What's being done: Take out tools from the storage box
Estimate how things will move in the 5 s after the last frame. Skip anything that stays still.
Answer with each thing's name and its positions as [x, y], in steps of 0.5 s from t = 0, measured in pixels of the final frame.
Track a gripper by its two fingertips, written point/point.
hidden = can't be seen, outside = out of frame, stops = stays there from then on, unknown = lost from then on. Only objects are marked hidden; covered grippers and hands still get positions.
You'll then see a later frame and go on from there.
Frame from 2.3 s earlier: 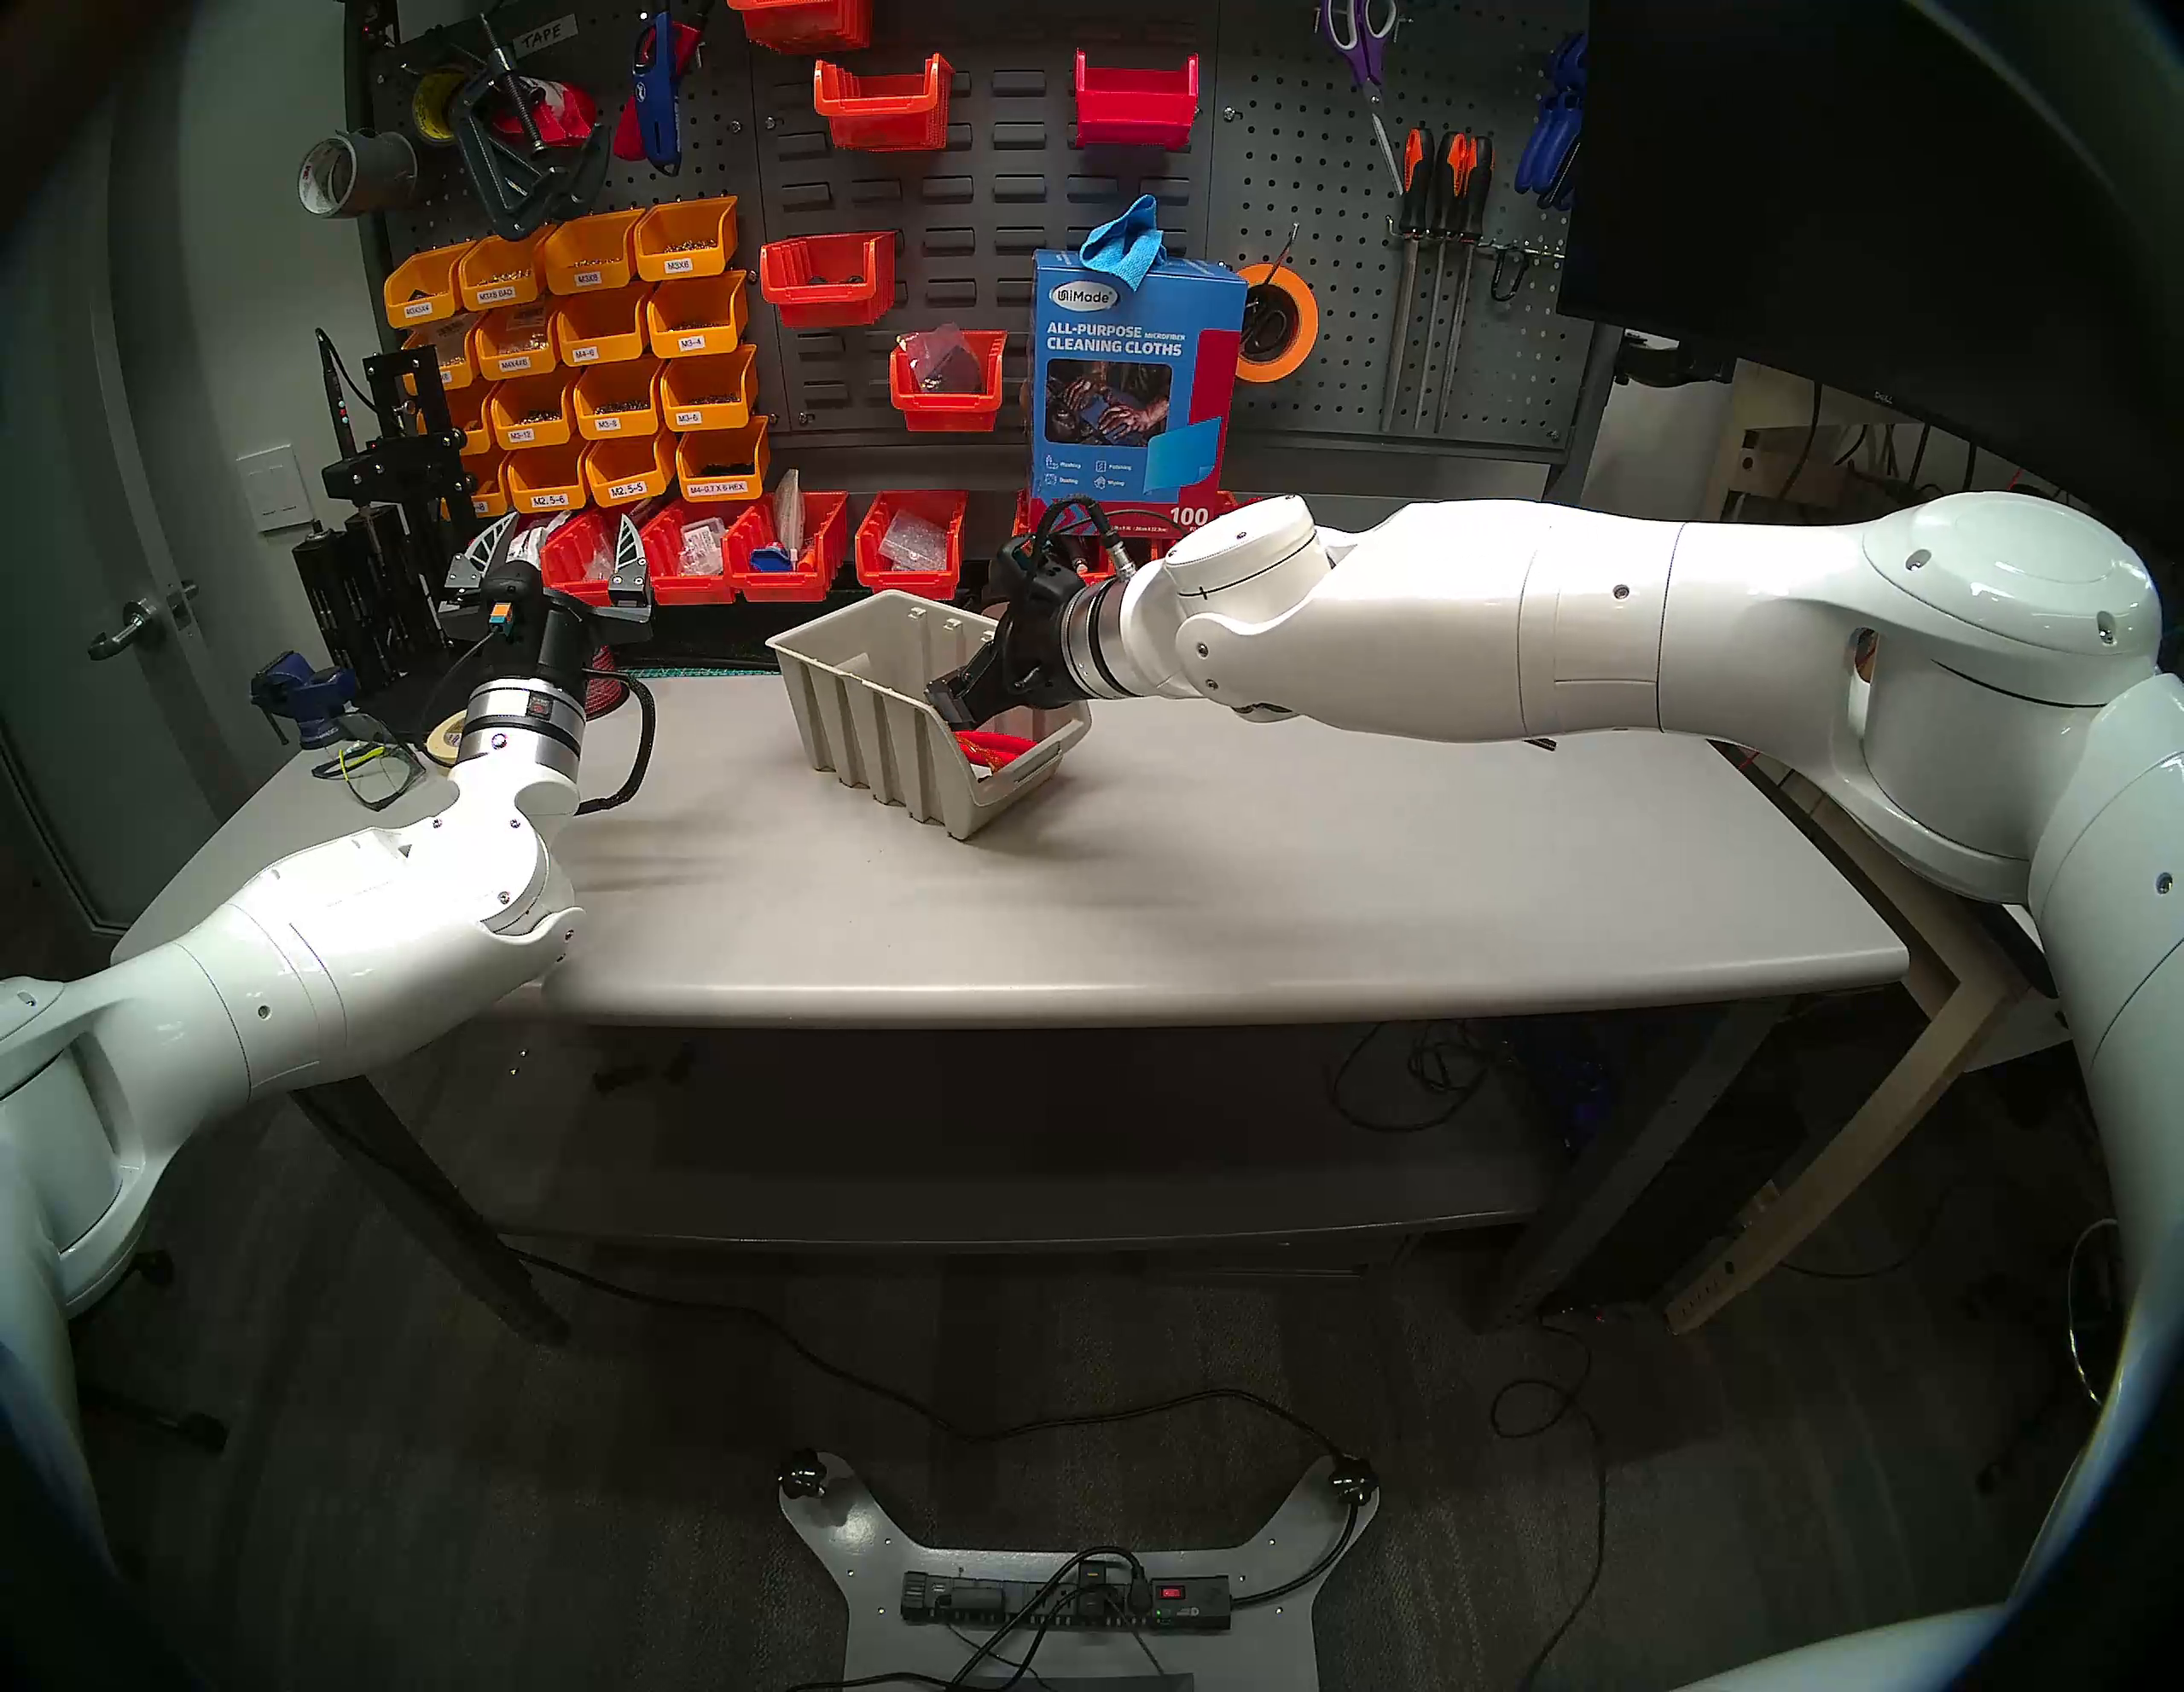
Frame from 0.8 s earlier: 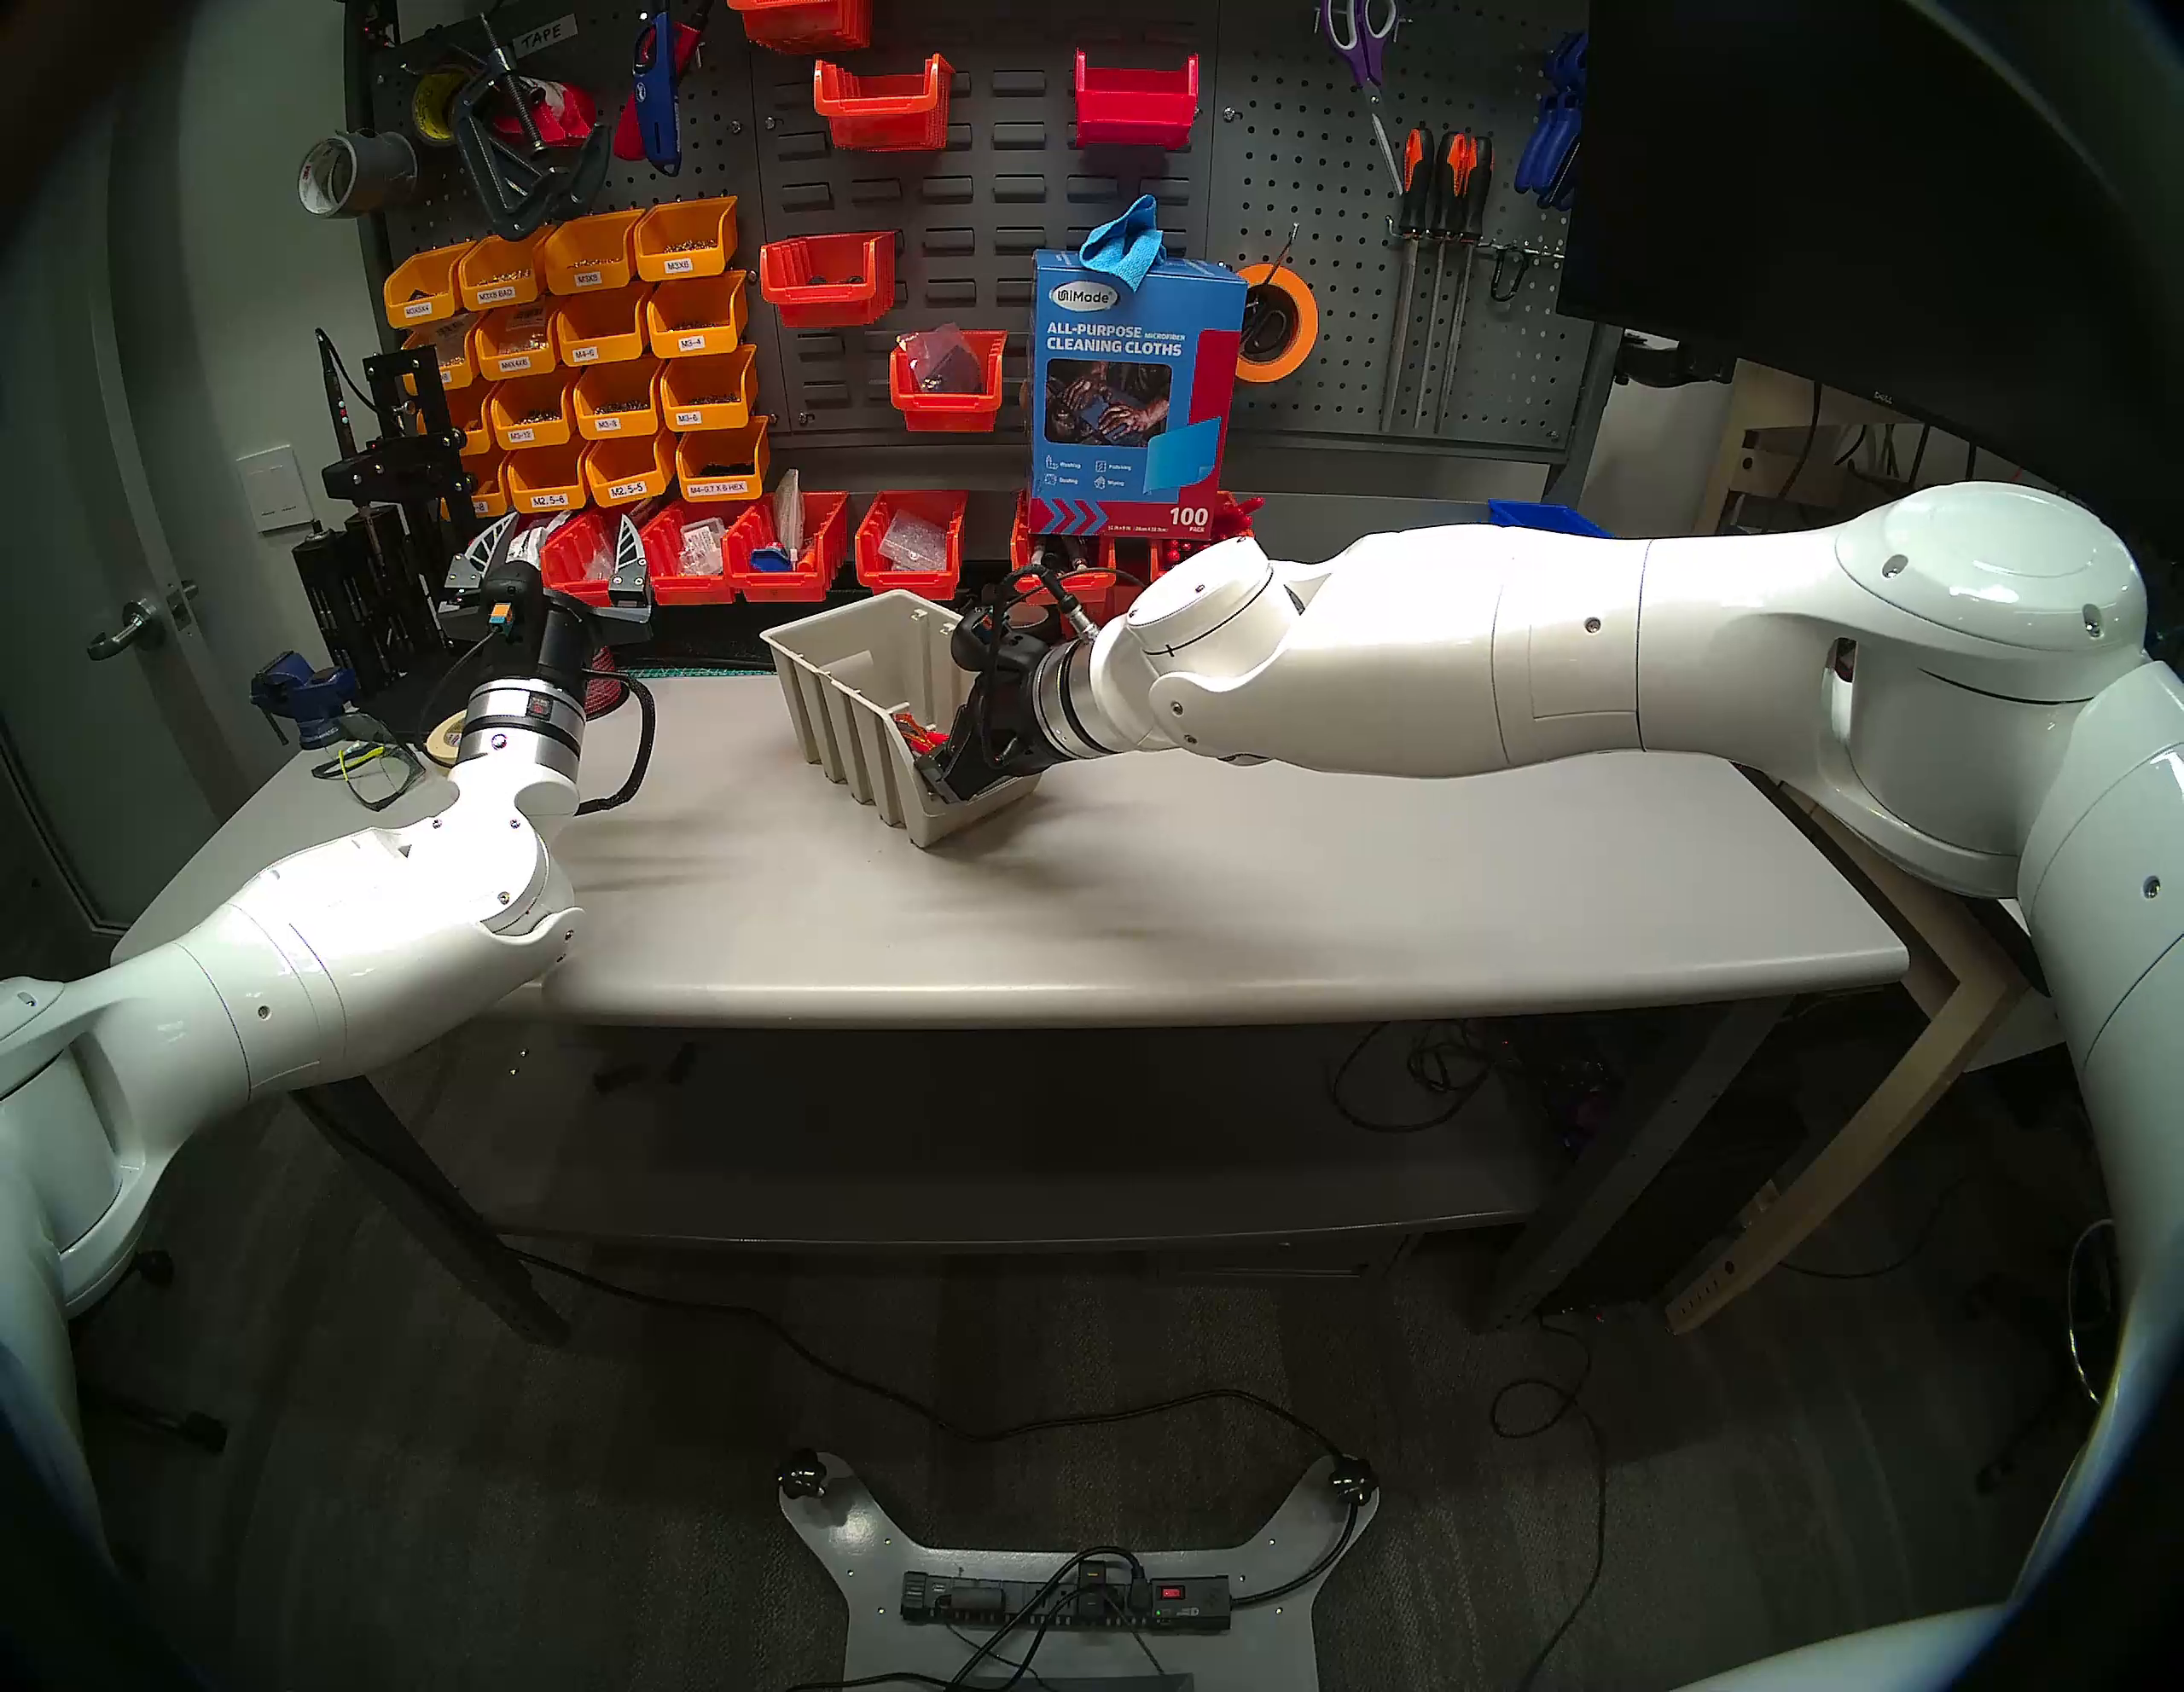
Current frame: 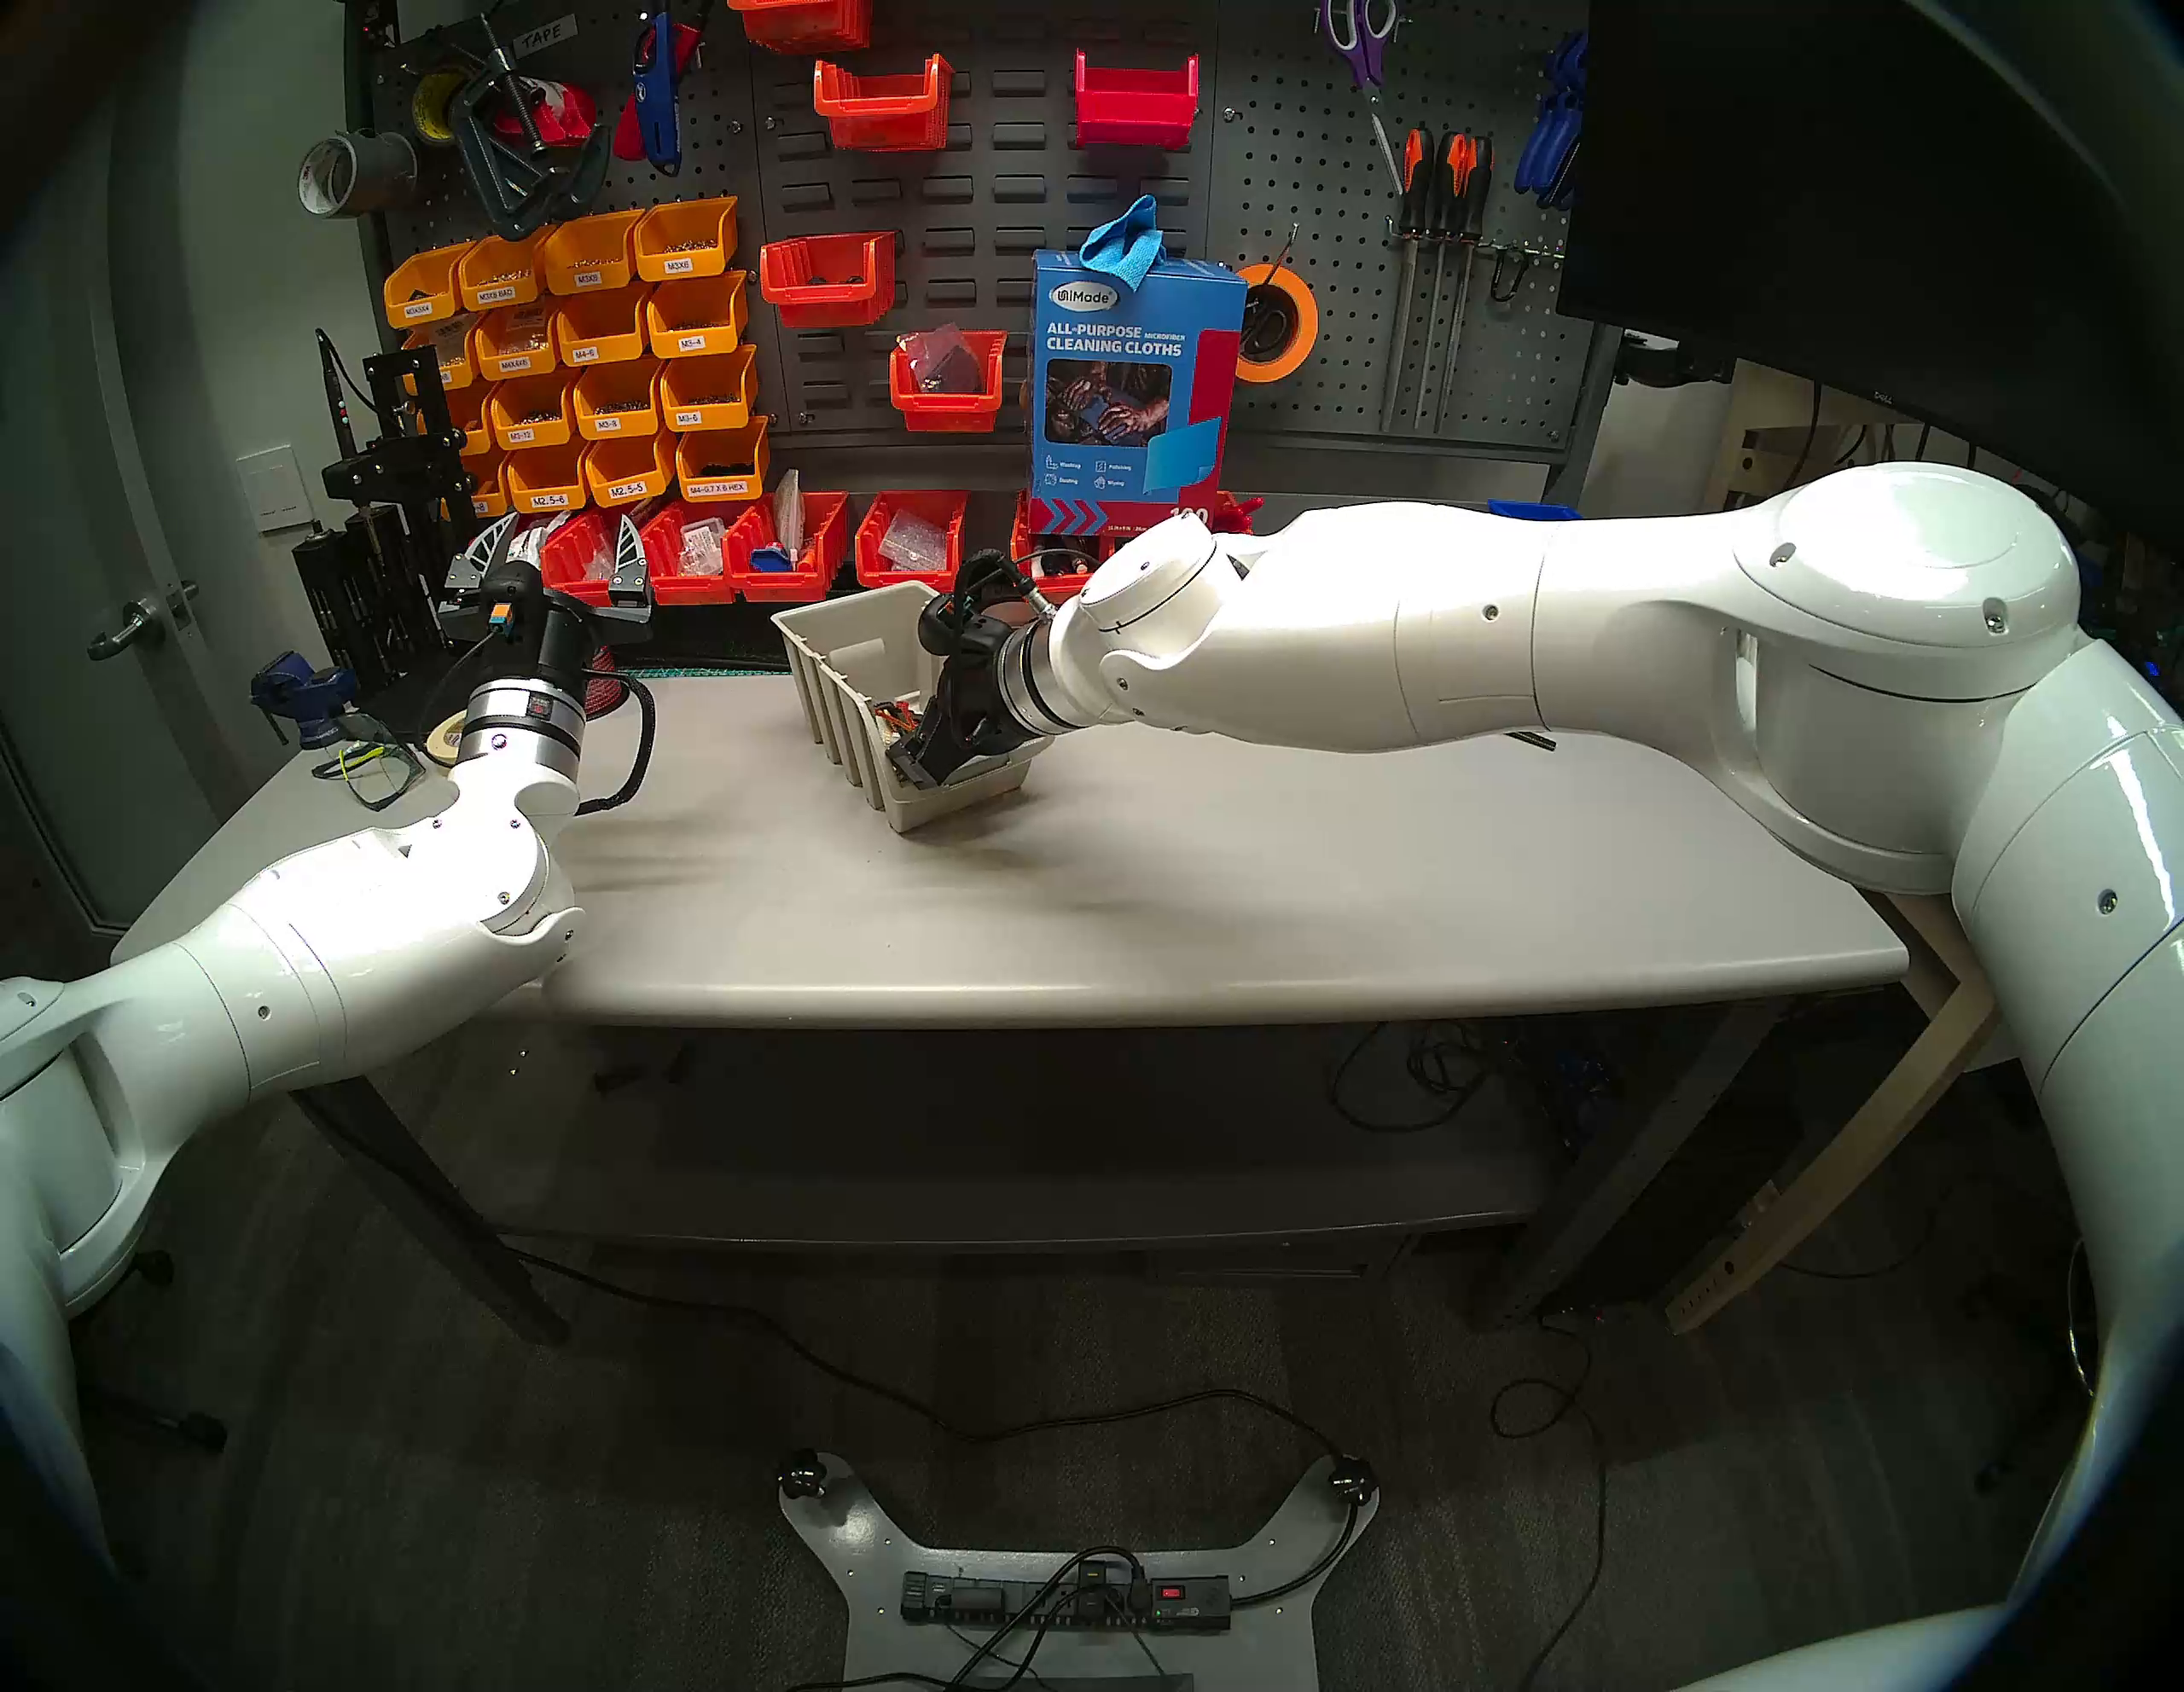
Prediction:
black and orange safety glasses: [904, 720] [897, 713] [897, 713] [891, 692] [884, 671] [885, 636] [897, 580] [973, 563] [1049, 546] [1147, 616] [1191, 706]
robot's right gripper: [966, 685]/[913, 744] [935, 710]/[908, 744] [922, 730]/[921, 732] [931, 712]/[930, 713] [933, 672]/[932, 674] [961, 585]/[960, 586] [972, 543]/[971, 544] [1021, 490]/[1019, 491] [1126, 507]/[1124, 508] [1224, 596]/[1222, 597] [1257, 680]/[1255, 681]

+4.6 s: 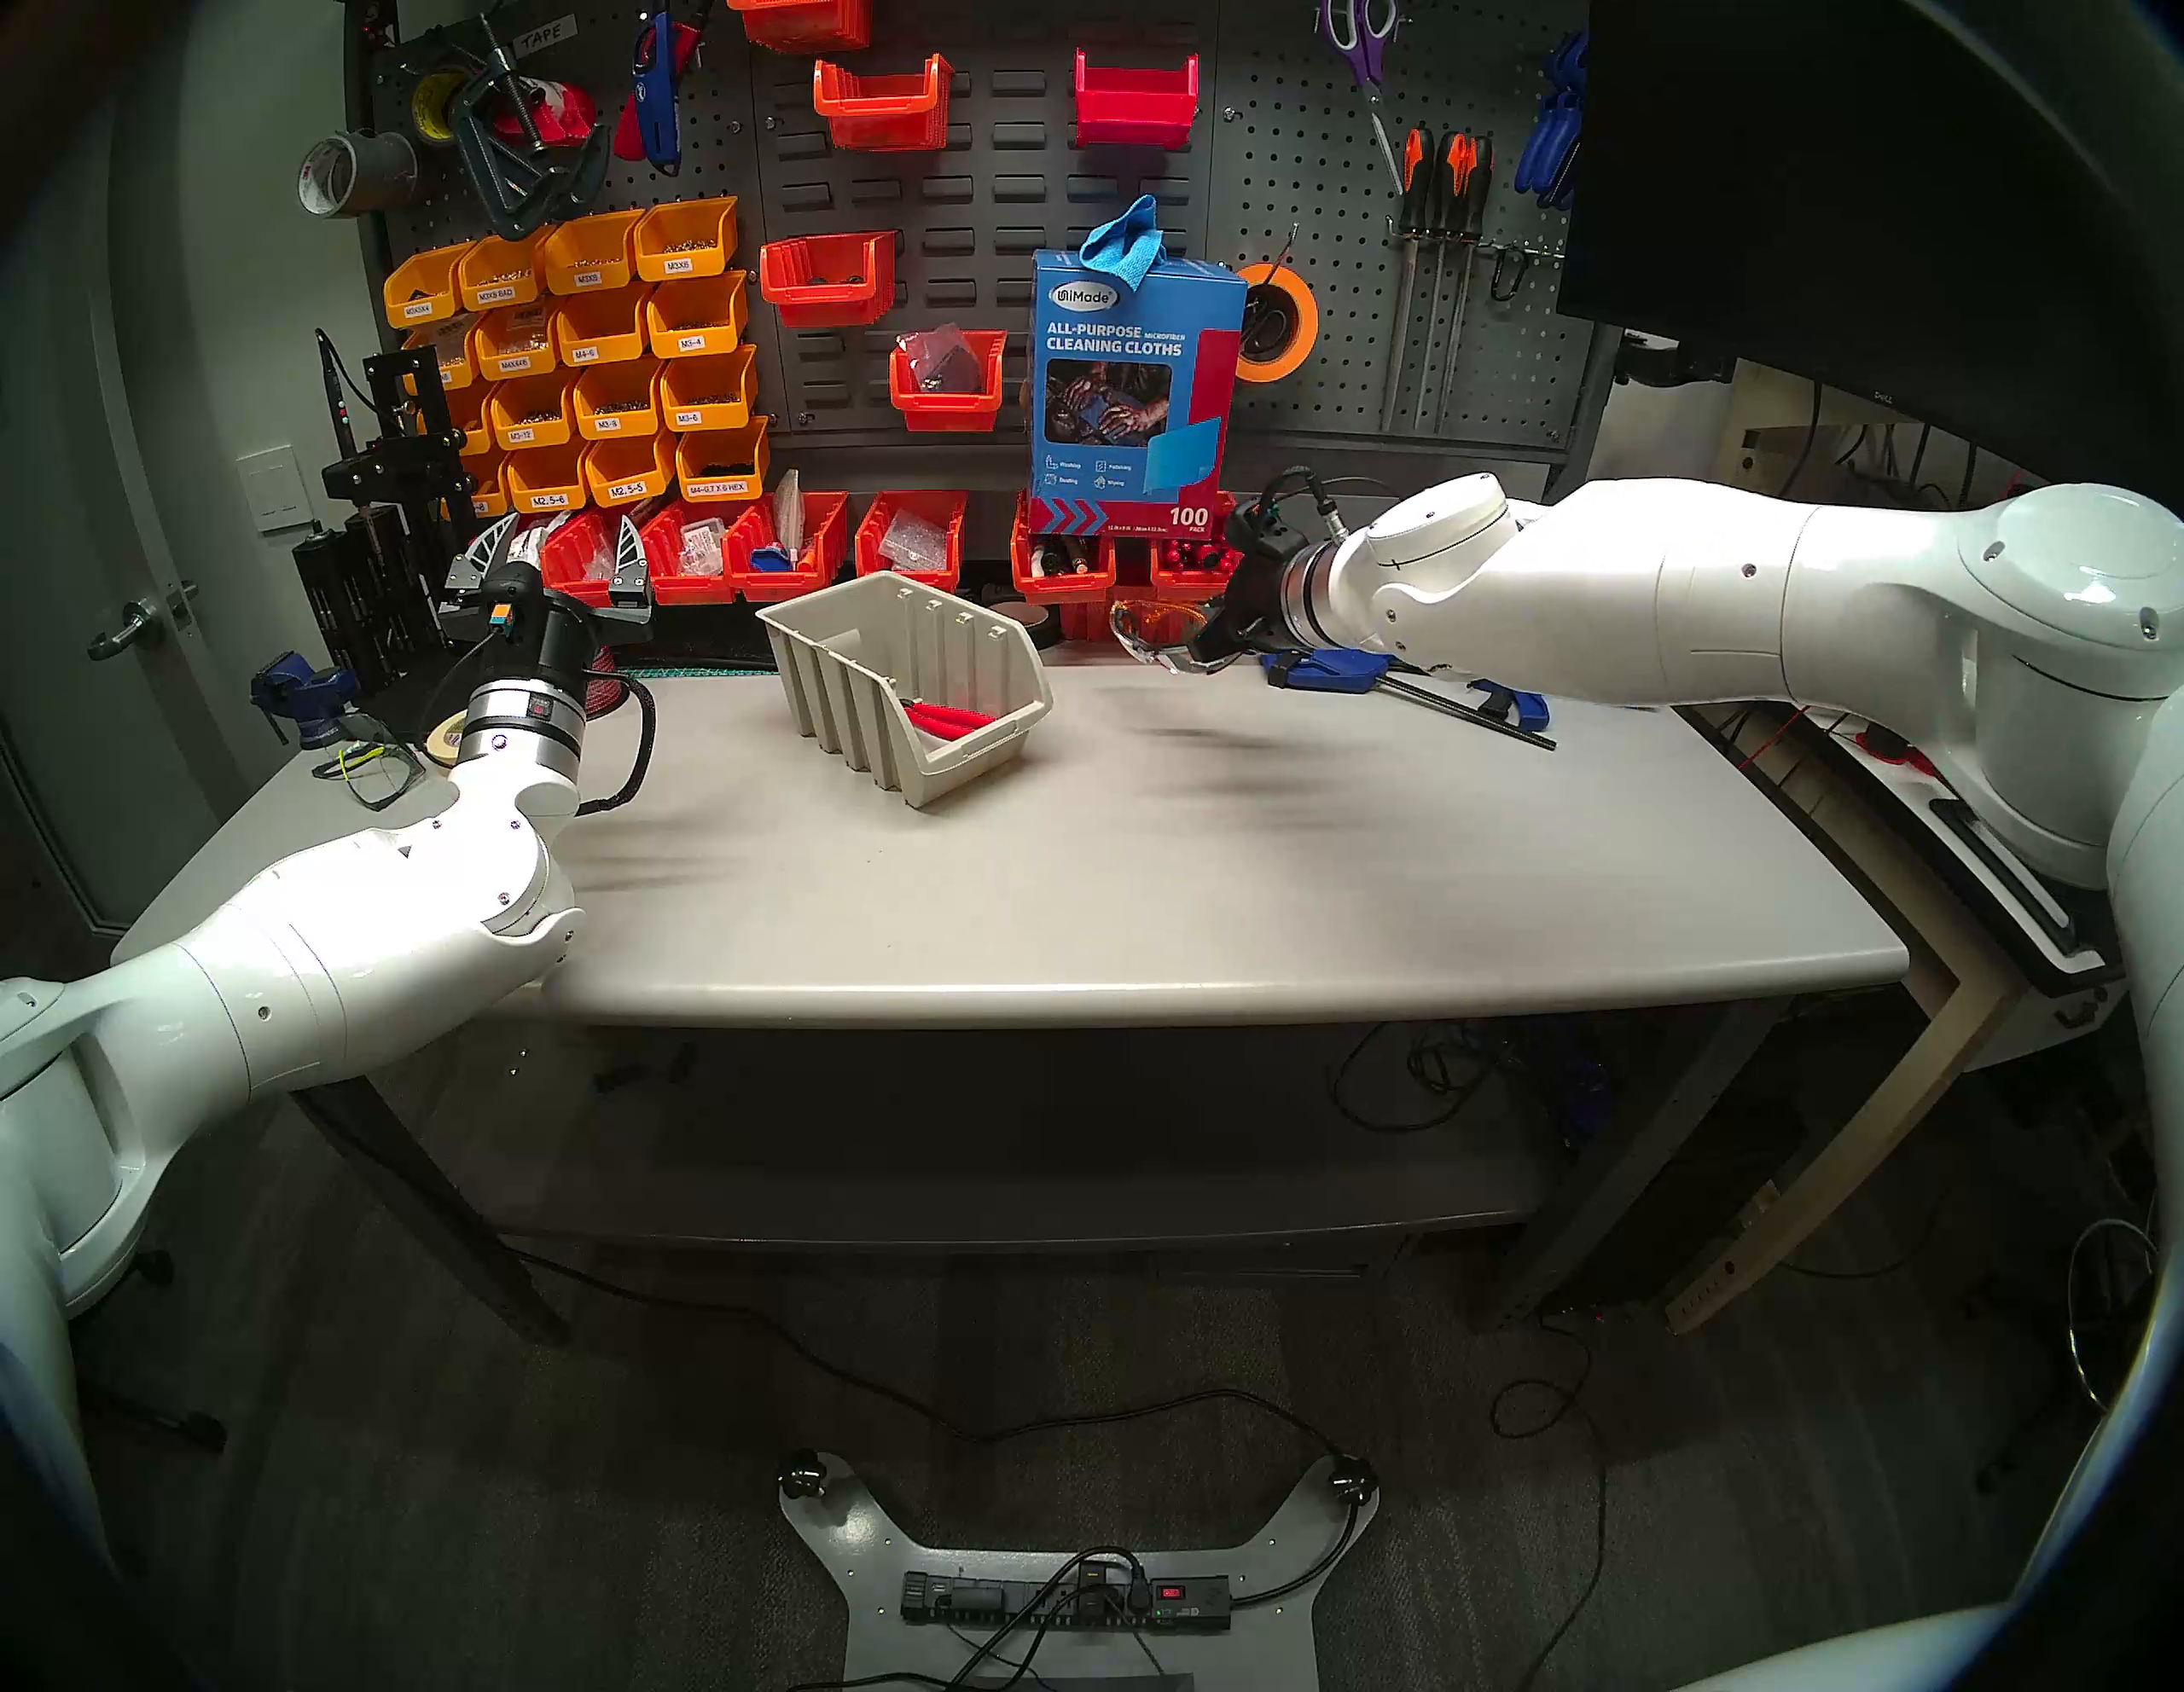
black and orange safety glasses: [1167, 634] [1186, 712] [1168, 740] [1168, 751] [1155, 756] stops
robot's right gripper: [1240, 616]/[1239, 618] [1251, 688]/[1249, 689] [1233, 705]/[1231, 706] [1238, 737]/[1230, 742] [1262, 725]/[1191, 768] [1285, 688]/[1213, 729] [1261, 627]/[1188, 666] [1207, 595]/[1131, 631] [1136, 604]/[1060, 638] [1080, 619]/[1004, 655] [1058, 657]/[983, 693]

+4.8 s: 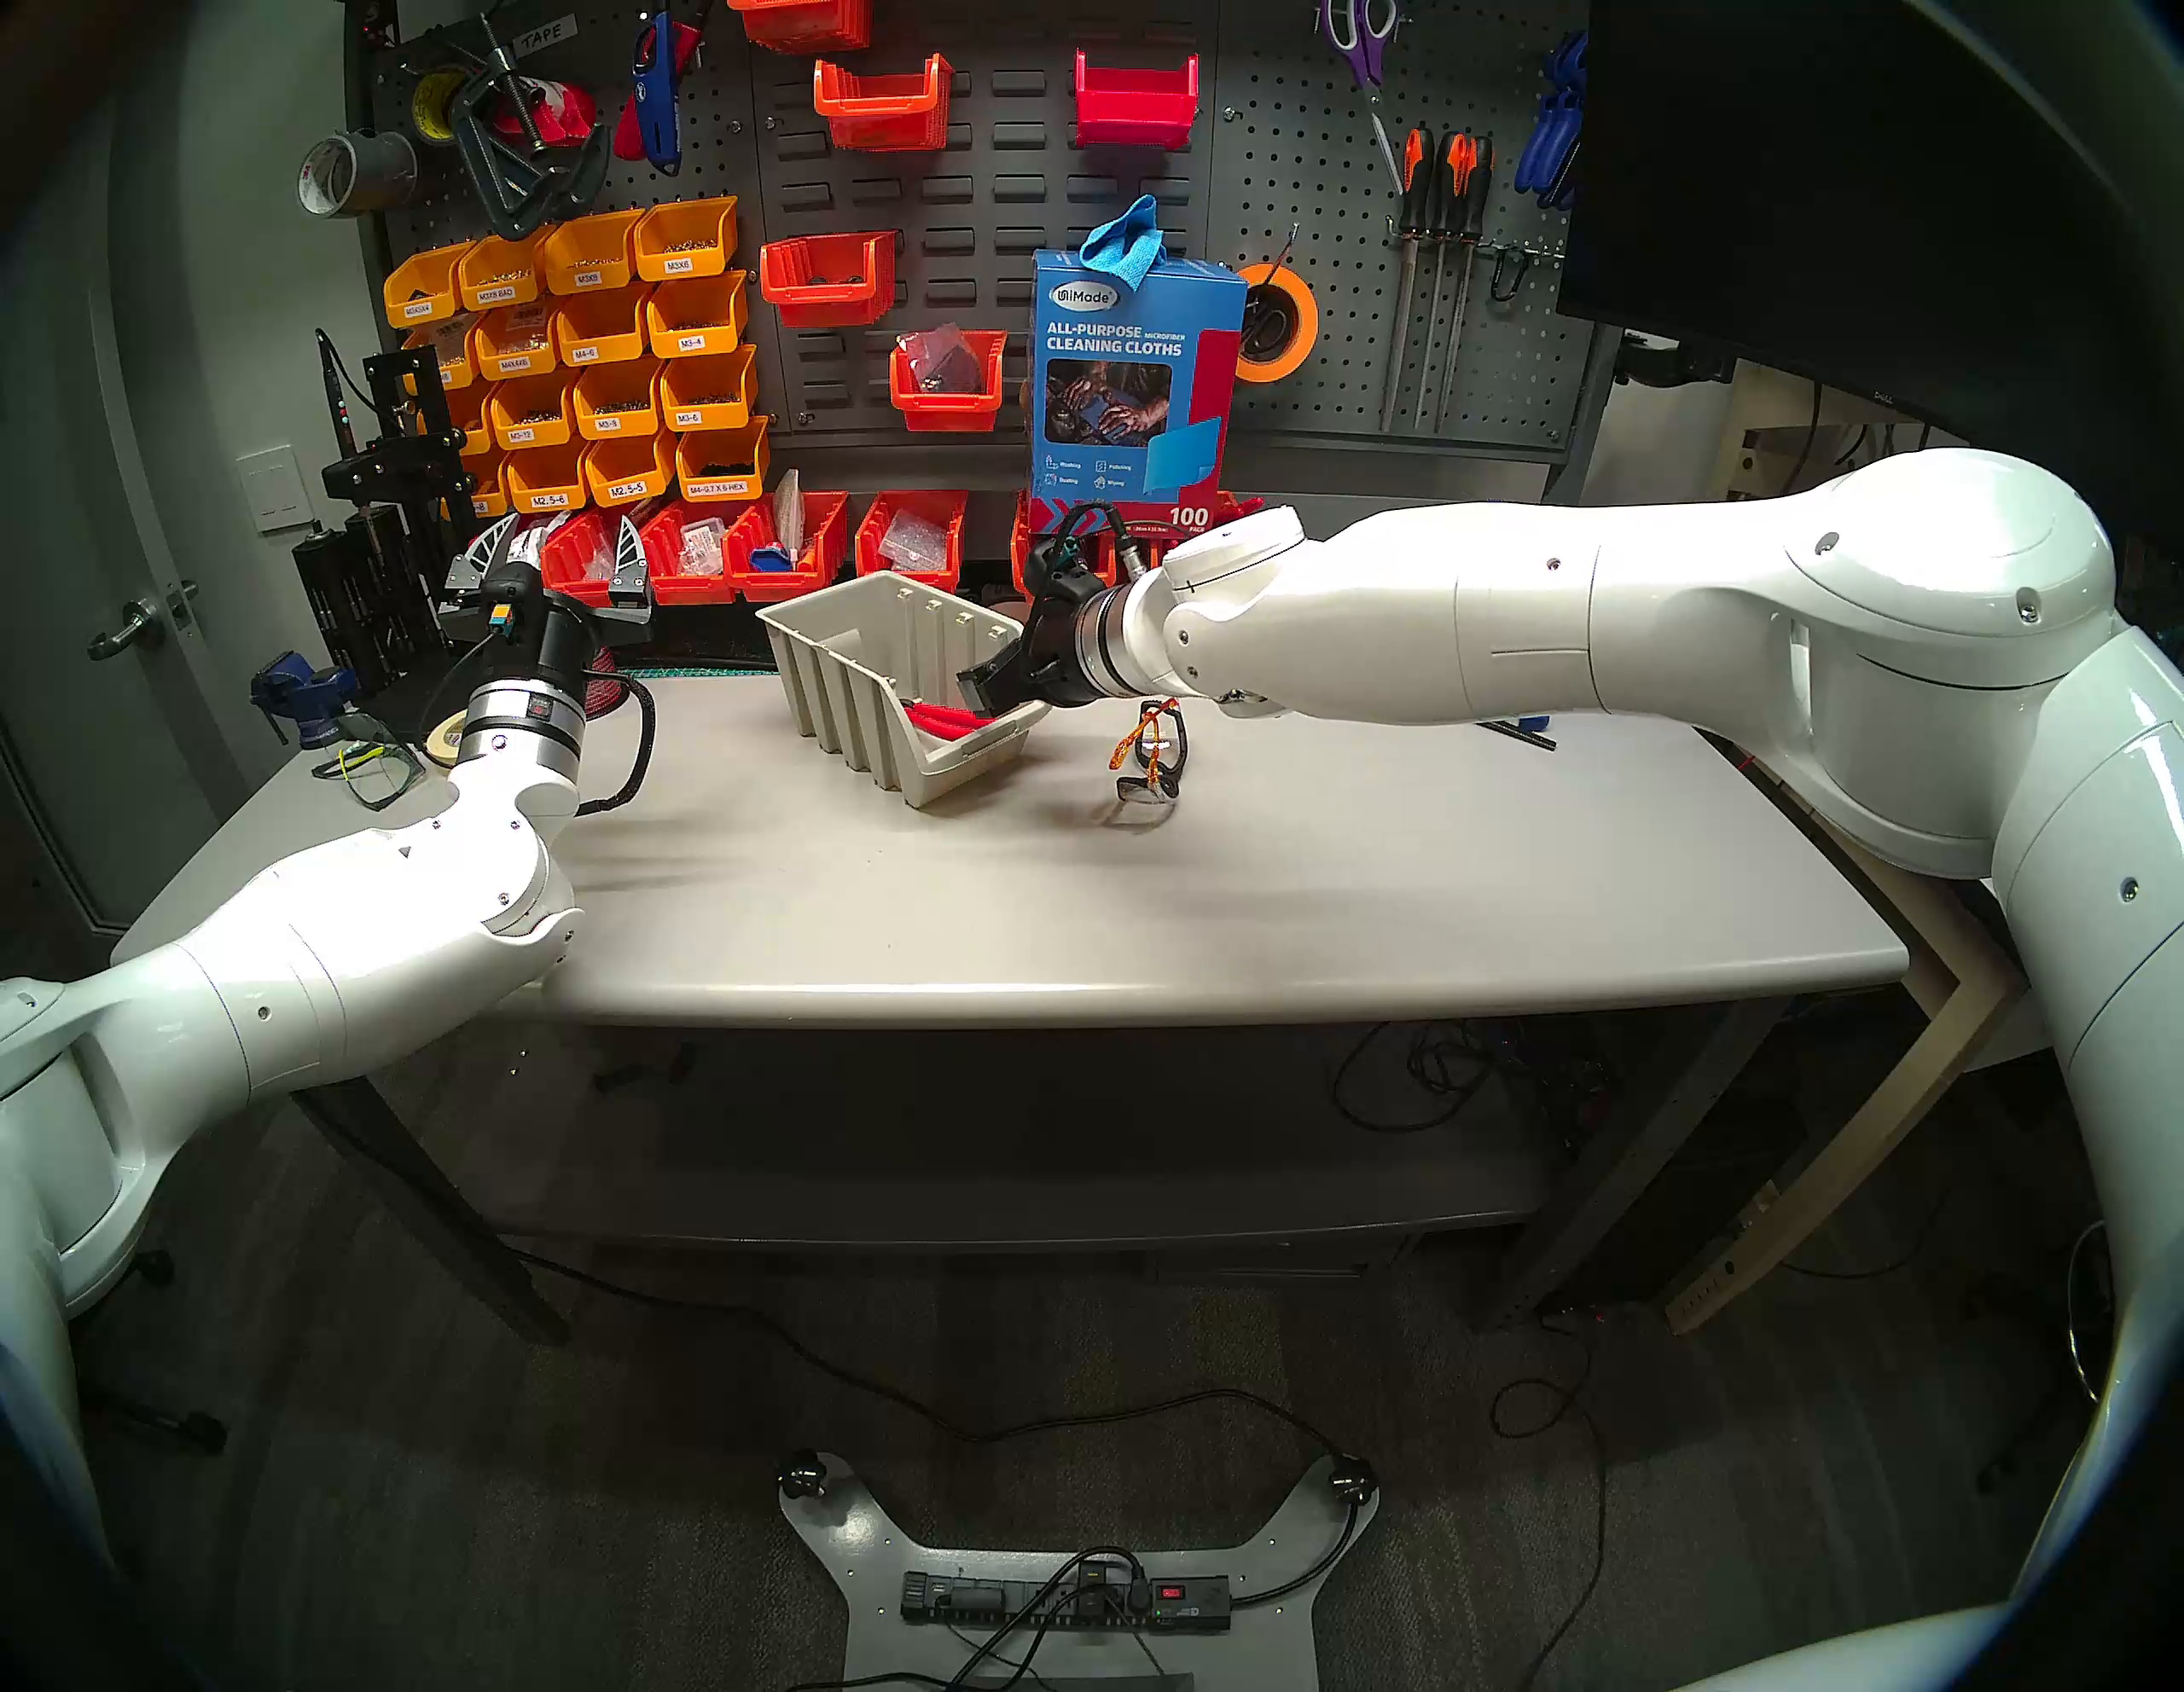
beige storage box: [901, 686] [915, 686] [929, 686] [955, 693] [968, 718] [975, 740] [979, 747] stops
red-handled pliers: [938, 716] [947, 716] [956, 716] [979, 727] [992, 752] [998, 776] [1000, 785] [1003, 784] stops
robot's right gripper: [1060, 646]/[985, 682] [1043, 666]/[1009, 682] [1049, 677]/[1047, 678] [1080, 699]/[1078, 700] [1090, 726]/[1087, 727] [1104, 748]/[1102, 749] [1108, 773]/[1098, 777] [1173, 735]/[1078, 757] [1217, 606]/[1119, 622] [1259, 534]/[1158, 546] [1316, 524]/[1216, 530]

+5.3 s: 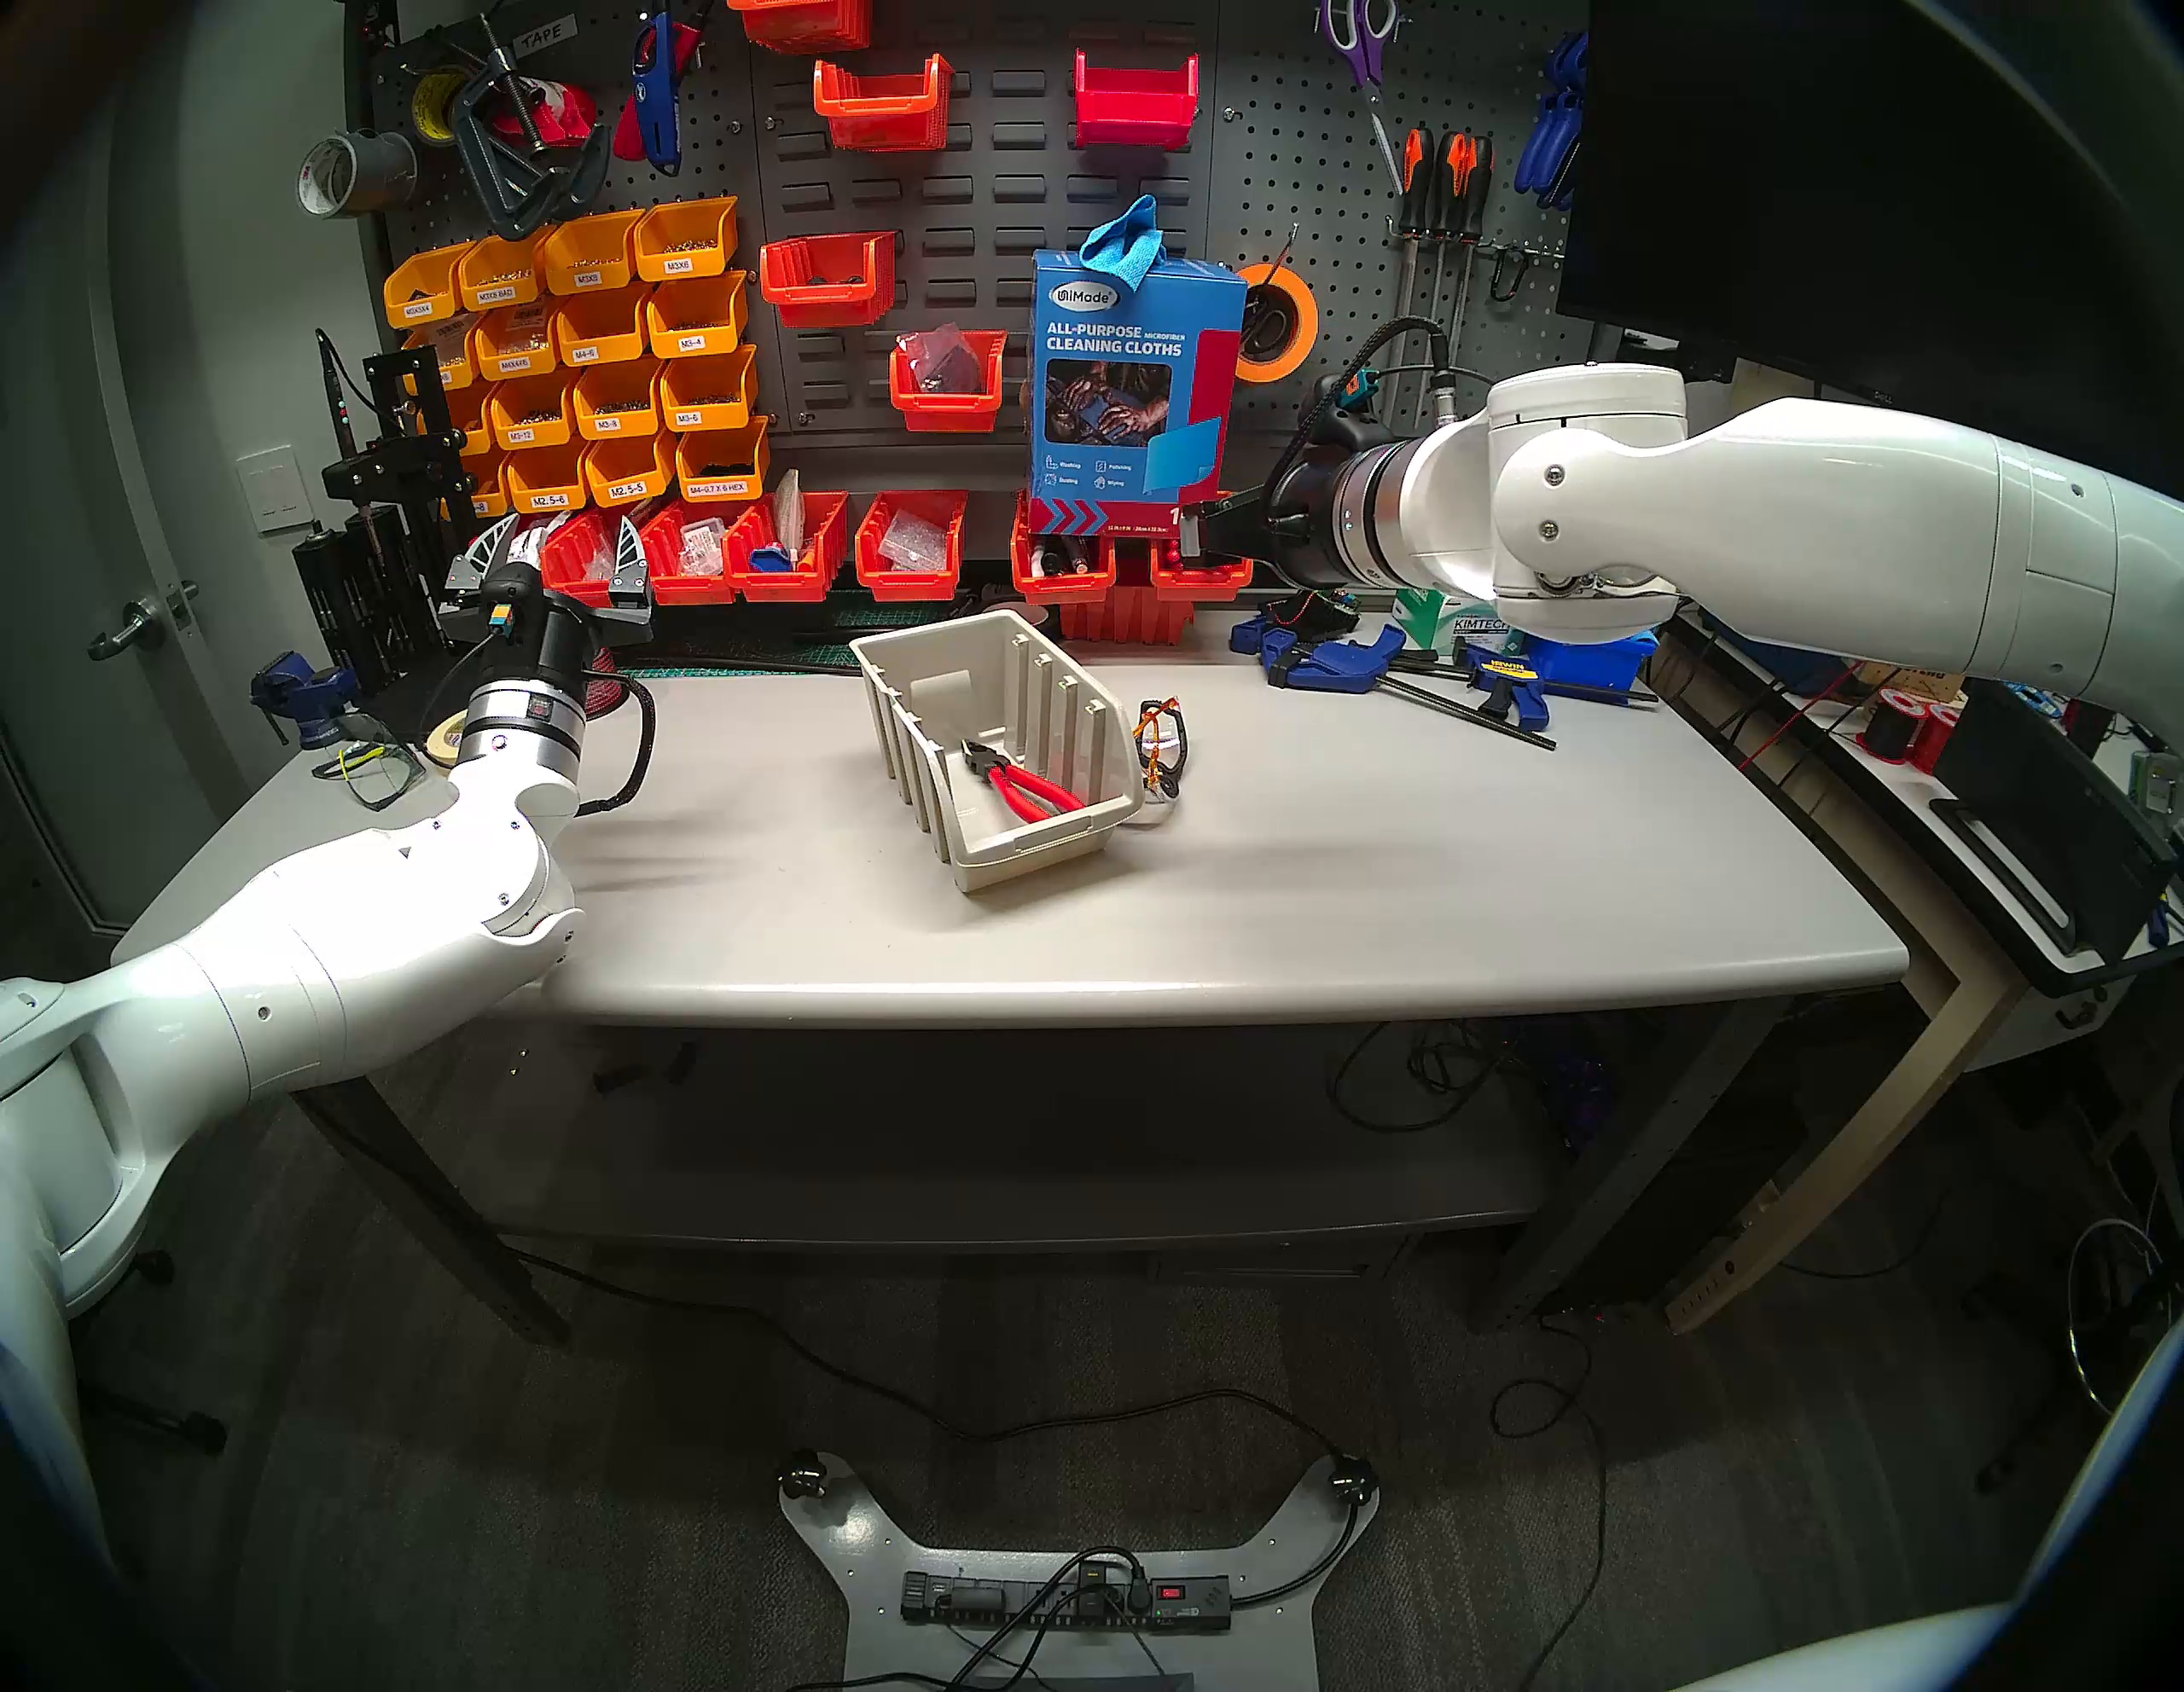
robot's left gripper: [501, 544]/[610, 547] [501, 544]/[610, 547] [526, 506]/[637, 517] [543, 443]/[655, 481] [616, 471]/[713, 548] [615, 454]/[709, 537] [616, 449]/[709, 532] [611, 443]/[705, 526] [609, 442]/[704, 524] [686, 460]/[770, 557] [816, 449]/[873, 581]

